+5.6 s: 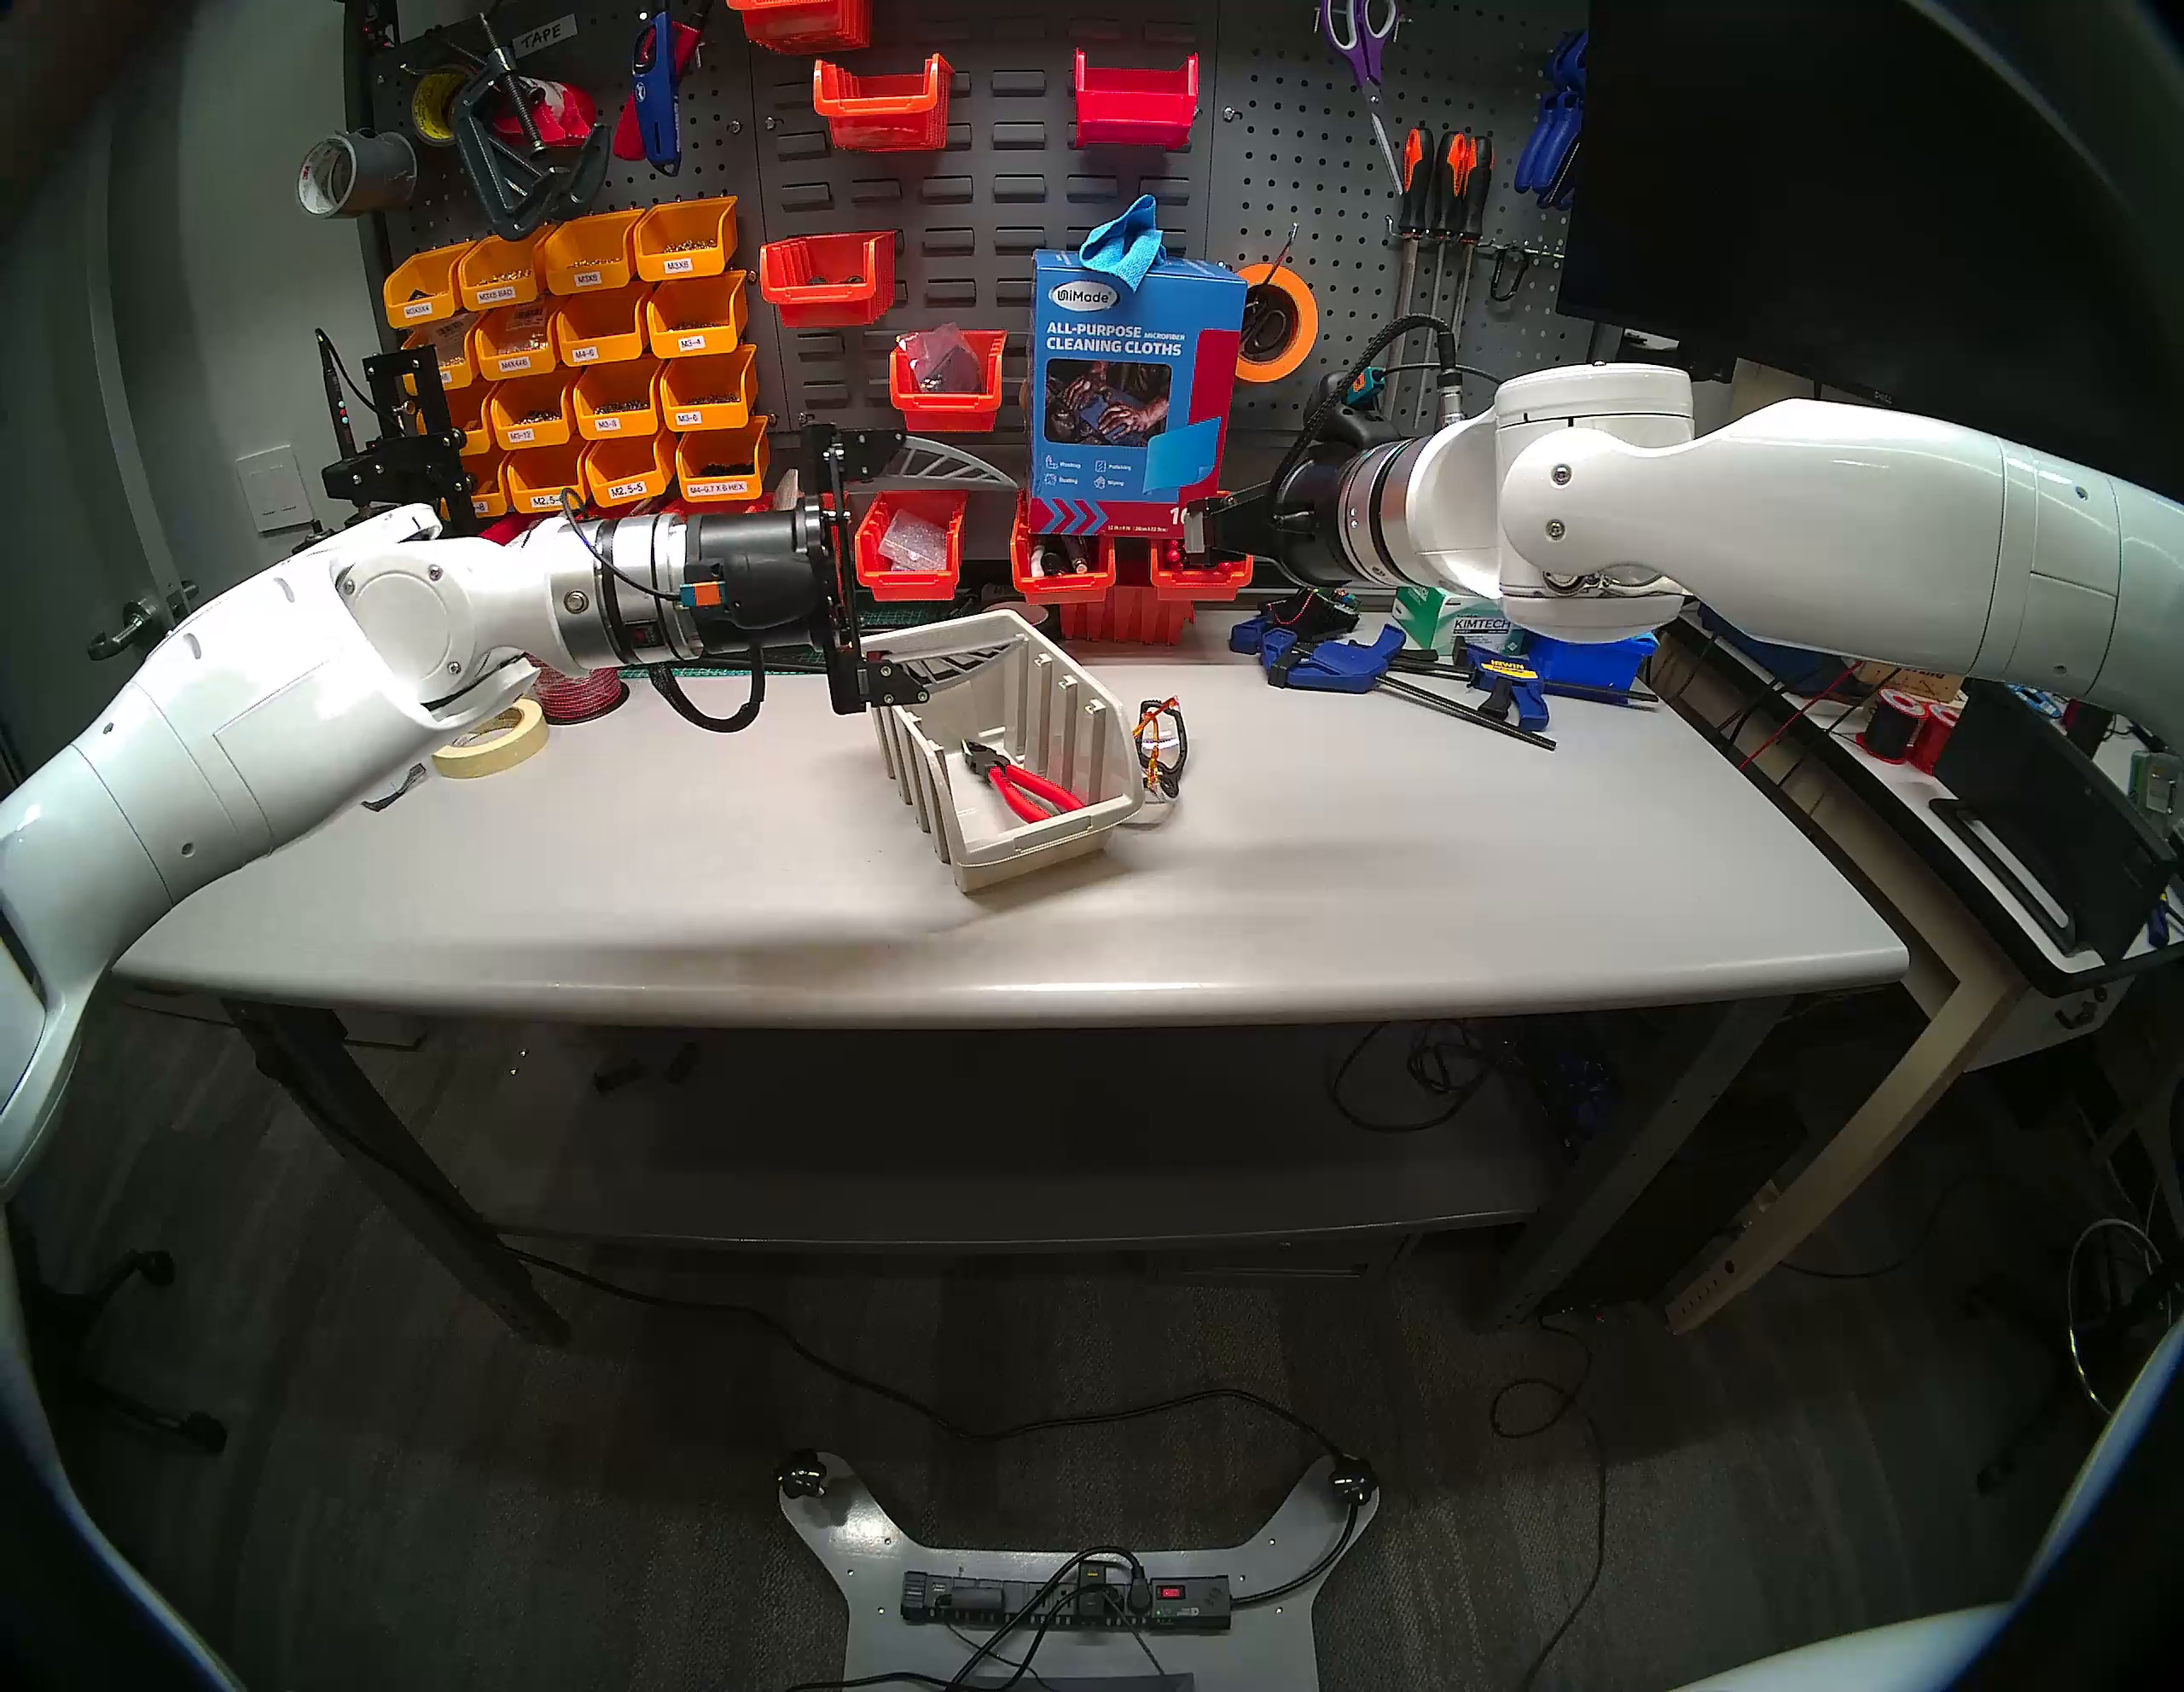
robot's left gripper: [950, 487]/[956, 637] [1015, 501]/[986, 648] [1047, 525]/[986, 654] [1089, 503]/[1022, 627] [1077, 490]/[1012, 608] [1063, 477]/[999, 592] [1045, 467]/[981, 577] [1023, 497]/[960, 595] [1035, 574]/[963, 656] [1044, 591]/[1024, 612] [1029, 615]/[1015, 628]

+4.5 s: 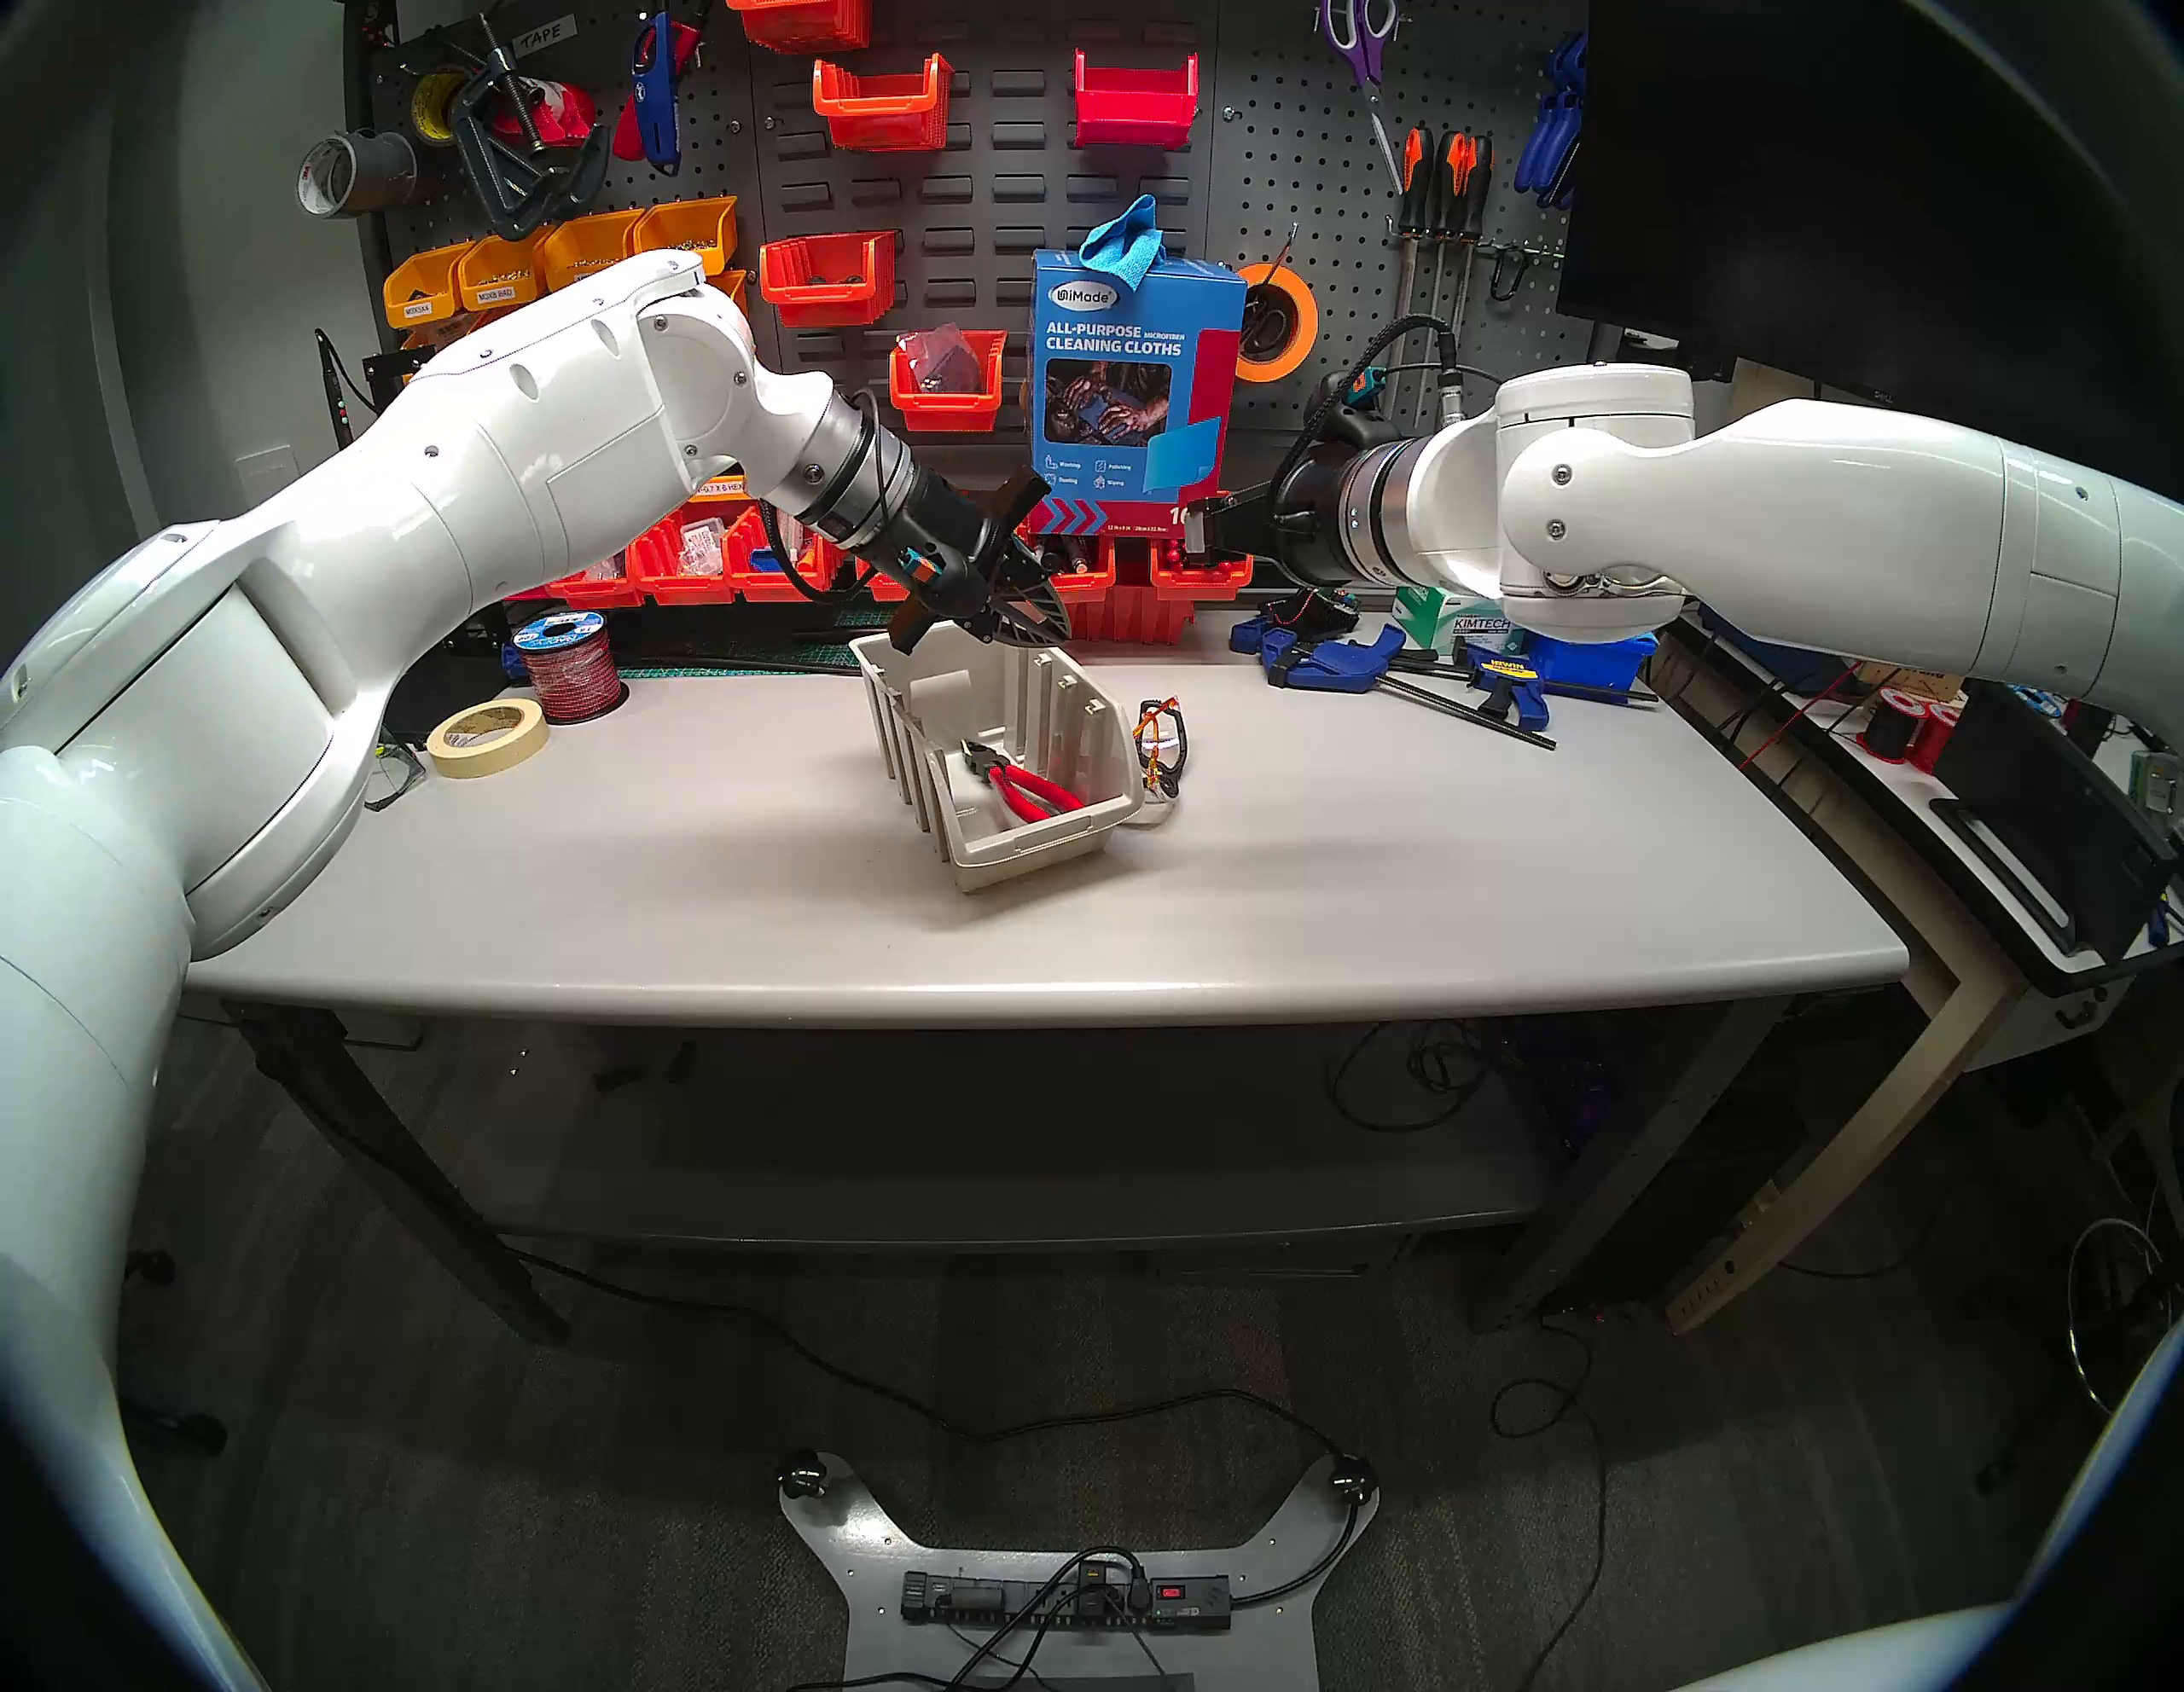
robot's left gripper: [1043, 591]/[1023, 612] [1029, 615]/[1017, 626] [1017, 635]/[1001, 648] [1014, 681]/[989, 697] [1018, 697]/[994, 710] [1027, 681]/[1002, 694] [1033, 681]/[1019, 688] [1019, 706]/[1008, 709] [1013, 710]/[1010, 711] [1027, 700]/[1023, 701] [1042, 708]/[1038, 708]

